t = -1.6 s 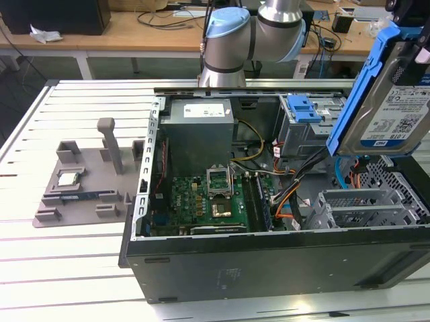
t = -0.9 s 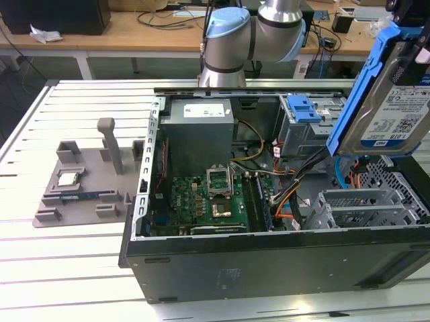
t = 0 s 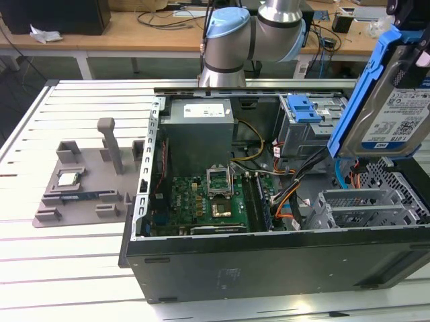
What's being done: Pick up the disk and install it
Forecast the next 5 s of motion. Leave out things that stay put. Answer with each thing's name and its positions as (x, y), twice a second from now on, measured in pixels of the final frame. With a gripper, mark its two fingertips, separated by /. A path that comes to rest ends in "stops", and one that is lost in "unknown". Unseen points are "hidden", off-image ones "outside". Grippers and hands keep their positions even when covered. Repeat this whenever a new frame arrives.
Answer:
hard disk in blue caddy: (398, 99) (398, 101) (398, 102) (398, 104) (397, 105) (397, 109) (398, 113) (401, 120) (401, 128) (399, 139) (398, 150)
black two-finger gripper: (407, 86)/(402, 78) (407, 88)/(402, 79) (407, 89)/(402, 81) (406, 91)/(401, 83) (405, 93)/(400, 85) (404, 96)/(399, 88) (404, 102)/(399, 94) (407, 108)/(402, 100) (406, 118)/(402, 110) (404, 131)/(399, 123) (401, 144)/(397, 135)

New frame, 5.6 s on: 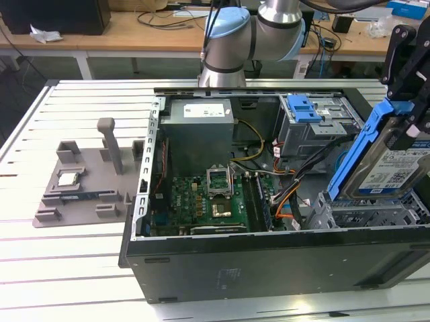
hard disk in blue caddy: (396, 153) (396, 153) (394, 156) (382, 172) (370, 188) (358, 203) (349, 216) stops
black two-finger gripper: (398, 148)/(394, 139) (398, 148)/(394, 139) (397, 149)/(393, 140) (391, 158)/(384, 147) (384, 166)/(375, 154) (378, 174)/(366, 161) (373, 181)/(359, 167) (372, 179)/(360, 168) (369, 174)/(363, 169) stops

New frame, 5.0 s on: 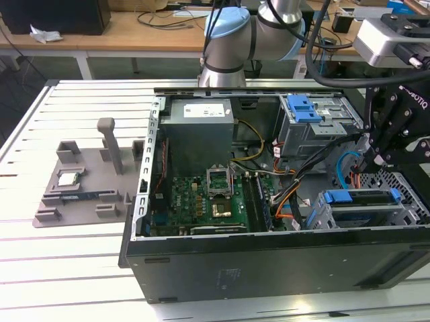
black two-finger gripper: (368, 172)/(365, 170) (376, 166)/(374, 163) (382, 162)/(379, 159) (383, 161)/(381, 159) (385, 161)/(382, 158) (386, 161)/(382, 157) (386, 159)/(379, 151) (382, 158)/(375, 149) (375, 159)/(368, 151) (372, 161)/(367, 154) (371, 162)/(367, 158)

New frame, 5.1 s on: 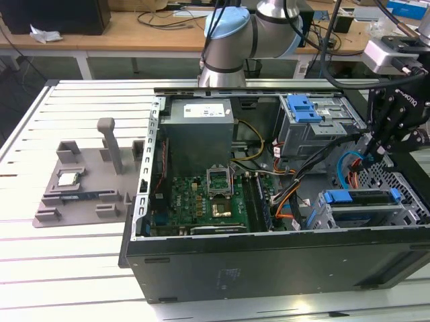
red and orange power cable: (355, 172) (357, 173) (359, 176) (361, 180) (362, 182) stops
black two-finger gripper: (370, 162)/(368, 158) (373, 168)/(370, 164) (377, 178)/(374, 175) (379, 186)/(376, 182) (379, 191)/(376, 188) (378, 194)/(375, 190) (377, 195)/(374, 191) (379, 196)/(373, 189) (384, 185)/(377, 177) (389, 176)/(382, 168) (392, 172)/(385, 163)

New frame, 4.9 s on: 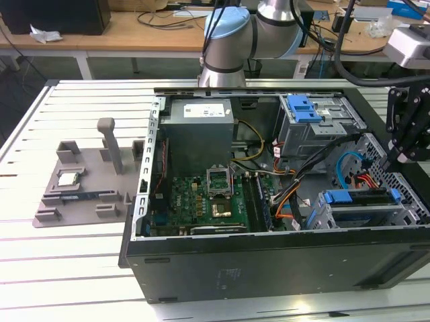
black two-finger gripper: (392, 172)/(386, 164) (393, 173)/(384, 162) (390, 172)/(377, 158) (382, 167)/(370, 153) (379, 163)/(367, 150) (375, 166)/(363, 153) (370, 171)/(359, 160) (369, 169)/(362, 163) (368, 171)/(364, 167) (368, 176)/(364, 173) (368, 181)/(365, 178)

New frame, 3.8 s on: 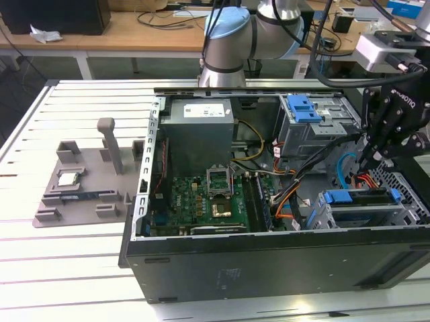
blue SATA data cable: (349, 168) (349, 170) (350, 172) (351, 173) (351, 175) stops
black two-finger gripper: (368, 168)/(363, 165) (368, 174)/(364, 170) (368, 179)/(364, 176) (369, 184)/(365, 181) (369, 190)/(365, 187) (368, 191)/(365, 187) (368, 192)/(365, 188) (368, 193)/(364, 189) (367, 194)/(364, 190) (367, 195)/(363, 191) (374, 184)/(368, 179)

